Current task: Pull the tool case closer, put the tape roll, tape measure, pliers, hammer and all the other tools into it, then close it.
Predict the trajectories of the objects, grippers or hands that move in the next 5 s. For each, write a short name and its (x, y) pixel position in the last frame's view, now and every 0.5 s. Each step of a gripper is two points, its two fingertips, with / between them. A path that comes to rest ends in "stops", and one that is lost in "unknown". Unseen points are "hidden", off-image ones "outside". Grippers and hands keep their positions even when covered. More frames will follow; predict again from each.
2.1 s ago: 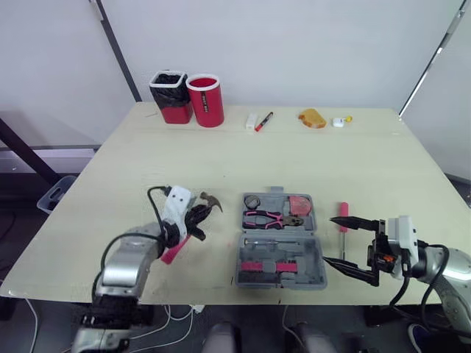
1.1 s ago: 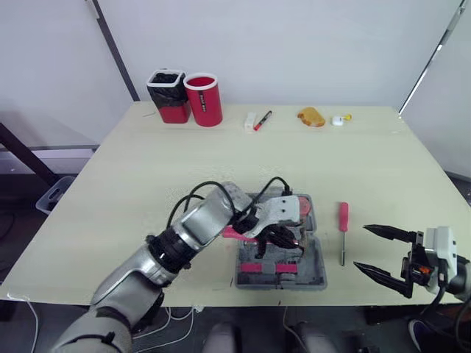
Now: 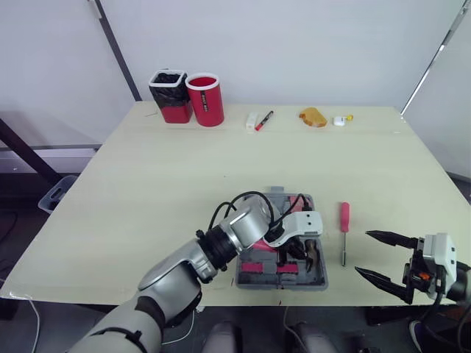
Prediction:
left gripper: (306, 254)/(305, 259) (308, 261)/(307, 267) (297, 241)/(298, 248) (276, 226)/(279, 235) (246, 216)/(252, 226) (216, 206)/(225, 218) (165, 231)/(183, 247) (165, 228)/(184, 246) (204, 214)/(215, 244) (231, 206)/(235, 242) (241, 202)/(243, 240)
right gripper: (365, 232)/(354, 267) (366, 233)/(355, 268) (365, 230)/(354, 265) (370, 230)/(357, 262) (380, 232)/(363, 260) (390, 234)/(369, 257) (407, 244)/(384, 263) (411, 242)/(385, 259) (377, 222)/(350, 231) (355, 221)/(332, 222) (346, 221)/(336, 222)

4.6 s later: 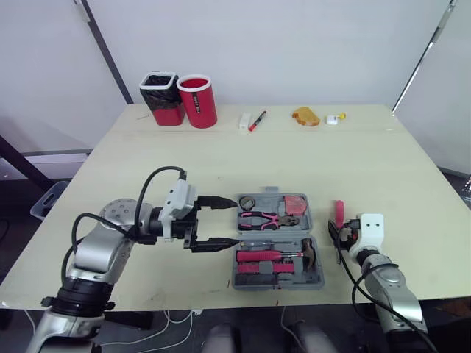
screwdriver with pink handle: (340, 231) (344, 224) (363, 220) (316, 237) (284, 263) (280, 272) (276, 276) stops
left gripper: (238, 204)/(240, 241) (242, 201)/(244, 240) (243, 204)/(242, 244) (233, 215)/(227, 255) (220, 232)/(213, 274) (216, 244)/(205, 288) (214, 247)/(203, 291) (215, 247)/(203, 291) (218, 245)/(207, 289) (220, 240)/(211, 282) (215, 229)/(214, 268)
right gripper: (349, 221)/(328, 220) (345, 221)/(339, 222) (361, 216)/(352, 221) (313, 232)/(310, 243) (278, 259)/(277, 267) (270, 268)/(269, 275) (268, 272)/(267, 279) (264, 267)/(264, 276) (260, 260)/(260, 267) (264, 255)/(264, 260) (278, 246)/(278, 251)

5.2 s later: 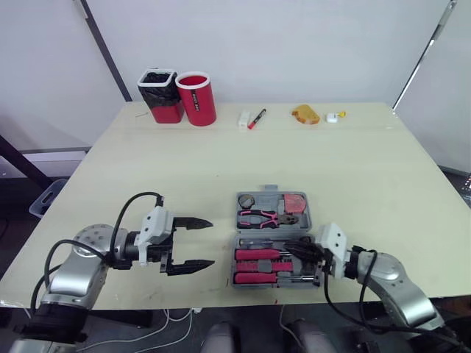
claw hammer with pink handle: (276, 254) (276, 254) (276, 254) (276, 254) (276, 254) (276, 254) (276, 254) (276, 254) (276, 255) (274, 259) (273, 263)
screwdriver with pink handle: (275, 278) (275, 278) (275, 278) (275, 278) (275, 278) (275, 278) (275, 278) (275, 278) (275, 279) (273, 284) (272, 289)
left gripper: (213, 224)/(215, 262) (190, 207)/(208, 225) (157, 217)/(179, 229) (180, 220)/(193, 229) (203, 224)/(208, 230) (221, 230)/(223, 233) (230, 230)/(233, 233) (239, 230)/(242, 233) (239, 231)/(242, 234) (237, 234)/(239, 237) (234, 238)/(237, 241)
right gripper: (284, 243)/(283, 247) (360, 236)/(355, 240) (423, 253)/(394, 264) (389, 238)/(373, 246) (354, 226)/(350, 231) (324, 226)/(322, 230) (316, 229)/(314, 232) (309, 231)/(308, 233) (308, 232)/(307, 234) (307, 235)/(306, 237) (306, 238)/(304, 240)

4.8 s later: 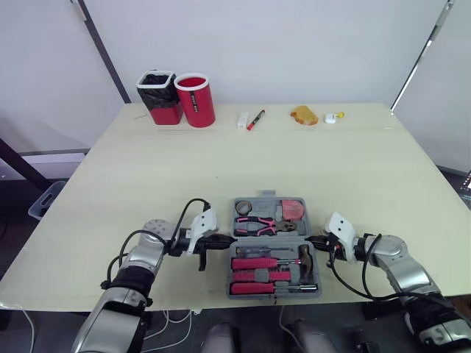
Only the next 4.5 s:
black tape roll: (244, 207) (243, 209) (242, 210) (241, 210) (241, 210) (241, 210) (240, 211) (236, 210) (235, 207) (234, 206)
left gripper: (235, 238)/(238, 240) (234, 239)/(237, 242) (233, 241)/(236, 244) (229, 238)/(232, 242) (229, 239)/(231, 243) (244, 260)/(245, 265) (255, 277)/(256, 283) (253, 279)/(254, 285) stops
right gripper: (306, 238)/(305, 240) (305, 239)/(304, 241) (304, 240)/(303, 242) (316, 234)/(313, 239) (326, 226)/(320, 234) (314, 217)/(306, 226) (299, 210)/(292, 219) (284, 210)/(283, 213) (285, 205)/(284, 208) (284, 203)/(283, 206)

